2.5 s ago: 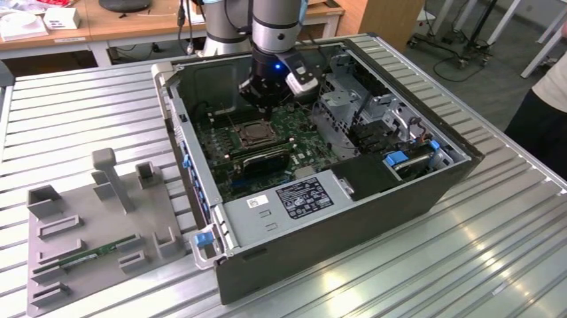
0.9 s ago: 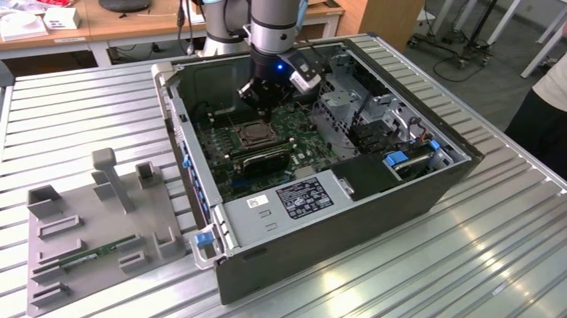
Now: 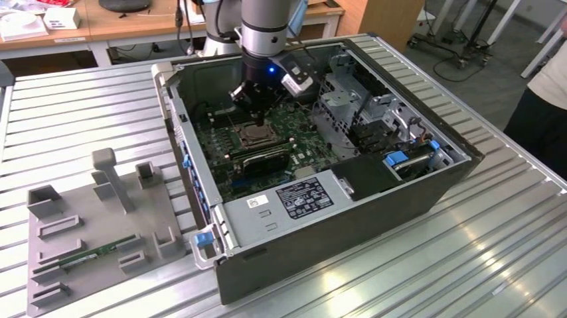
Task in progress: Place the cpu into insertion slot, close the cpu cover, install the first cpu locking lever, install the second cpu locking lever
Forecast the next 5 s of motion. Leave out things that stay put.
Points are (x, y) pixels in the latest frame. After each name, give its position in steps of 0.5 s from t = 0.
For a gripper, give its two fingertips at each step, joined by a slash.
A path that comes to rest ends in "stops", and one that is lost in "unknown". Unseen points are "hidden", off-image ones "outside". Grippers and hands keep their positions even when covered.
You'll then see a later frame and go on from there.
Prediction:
gripper: (259, 126)/(259, 126) (255, 127)/(255, 127) (252, 129)/(252, 129) (252, 129)/(251, 129) (249, 130)/(249, 130) (247, 132)/(246, 132) (247, 132)/(246, 132) stops

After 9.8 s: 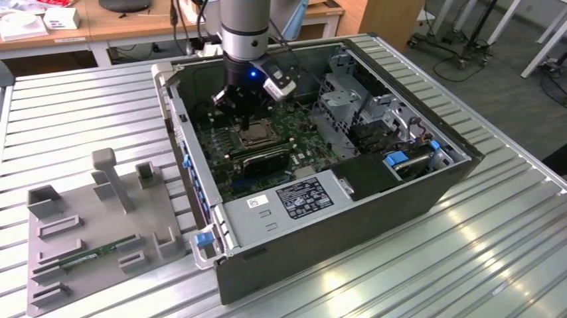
gripper: (245, 131)/(245, 131) (245, 128)/(245, 128) (245, 127)/(245, 127) (249, 126)/(249, 126) (255, 125)/(255, 125) stops

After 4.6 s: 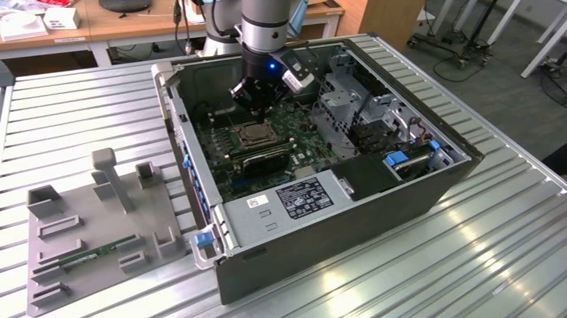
gripper: (259, 124)/(259, 124) (257, 125)/(257, 125) (253, 126)/(252, 126) (247, 128)/(246, 128) (240, 129)/(240, 129) (235, 131)/(235, 131) (232, 132)/(232, 132) (230, 131)/(230, 131) (230, 128)/(229, 128) stops

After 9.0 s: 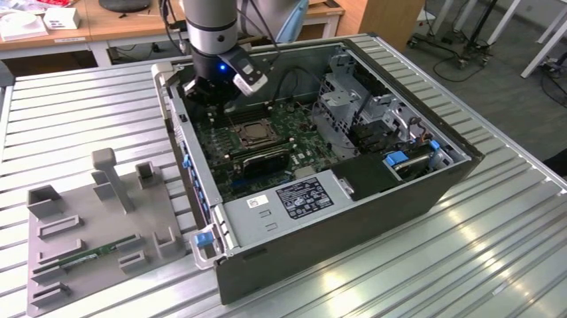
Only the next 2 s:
metal CPU locking lever: (230, 120) (234, 119) (238, 118) (241, 117) (245, 116)
gripper: (222, 117)/(221, 117) (222, 117)/(222, 117) (225, 116)/(225, 116) (230, 114)/(230, 114) (235, 113)/(235, 113)

